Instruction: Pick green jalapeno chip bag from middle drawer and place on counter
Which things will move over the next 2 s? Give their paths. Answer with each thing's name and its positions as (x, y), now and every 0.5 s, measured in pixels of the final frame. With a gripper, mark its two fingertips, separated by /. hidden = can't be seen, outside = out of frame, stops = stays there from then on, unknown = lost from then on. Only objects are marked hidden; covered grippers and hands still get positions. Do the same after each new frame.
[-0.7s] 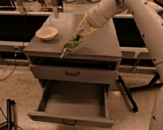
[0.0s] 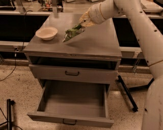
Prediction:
green jalapeno chip bag: (74, 32) (76, 32) (77, 33) (77, 35) (79, 36)
robot gripper: (79, 23)/(80, 25) (81, 22)/(83, 25) (81, 20)/(84, 29) (80, 15)/(86, 33) (80, 4)/(91, 37)

